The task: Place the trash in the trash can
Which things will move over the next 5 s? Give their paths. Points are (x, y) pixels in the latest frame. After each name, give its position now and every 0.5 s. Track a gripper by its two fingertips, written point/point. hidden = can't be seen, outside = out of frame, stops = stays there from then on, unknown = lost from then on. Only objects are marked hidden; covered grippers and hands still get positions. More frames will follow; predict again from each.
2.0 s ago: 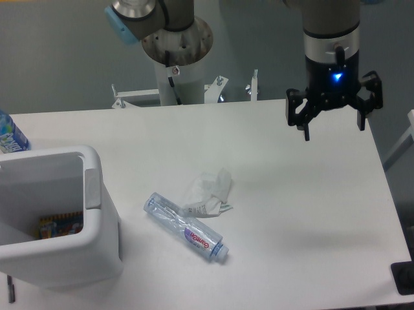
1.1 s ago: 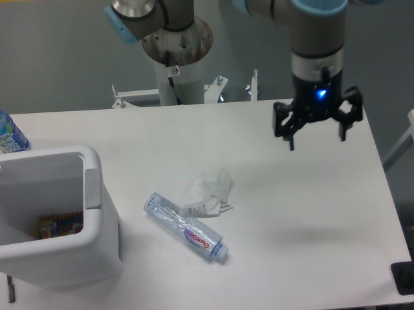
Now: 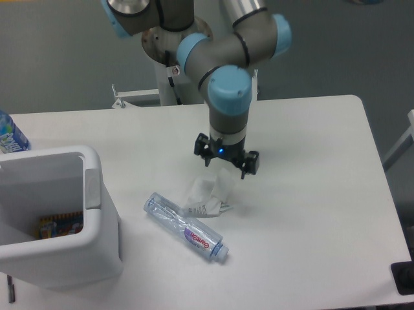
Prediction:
crumpled white plastic wrapper: (210, 195) (210, 195) (210, 196) (217, 186) (215, 188) (197, 188) (122, 175) (50, 190) (46, 210) (68, 223) (66, 221)
gripper: (241, 175)/(208, 163) (237, 183)/(207, 170) (224, 180)/(224, 180) (238, 167)/(238, 167) (235, 169)/(235, 169) (215, 158)/(215, 158) (132, 141)/(132, 141) (71, 161)/(71, 161) (83, 176)/(31, 153) (88, 175)/(35, 152) (124, 179)/(71, 160)

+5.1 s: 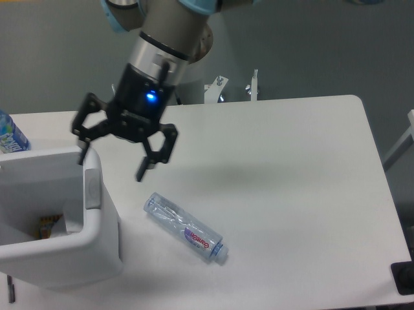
gripper: (136, 179)/(83, 163) (210, 203)/(166, 211) (247, 237)/(213, 257) (254, 246)/(225, 269) (261, 241)/(237, 268) (249, 245)/(225, 272) (240, 248)/(221, 269) (237, 250)/(223, 266) (236, 250)/(223, 264) (235, 249)/(222, 263) (231, 251)/(221, 262)

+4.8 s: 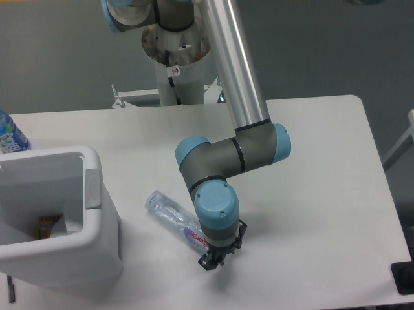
clear plastic water bottle: (185, 226) (185, 225) (184, 225) (183, 224) (187, 223) (207, 220) (226, 207) (229, 185) (179, 180) (95, 188) (54, 195)
gripper: (232, 250)/(221, 263) (231, 252)/(222, 262) (230, 253)/(223, 260) (230, 254)/(224, 260) (232, 256)/(227, 262) (274, 248)/(268, 255) (312, 225)/(306, 231) (317, 203)/(310, 205) (250, 204)/(240, 205) (139, 231)/(125, 231) (70, 241)/(56, 240)

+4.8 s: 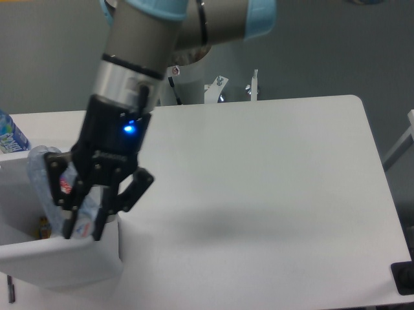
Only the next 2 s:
clear plastic water bottle: (61, 192) (40, 200) (50, 197) (55, 195) (55, 195)
gripper: (87, 239)/(73, 239) (51, 249)/(36, 247) (53, 249)/outside (63, 238)/outside (178, 214)/(109, 212)

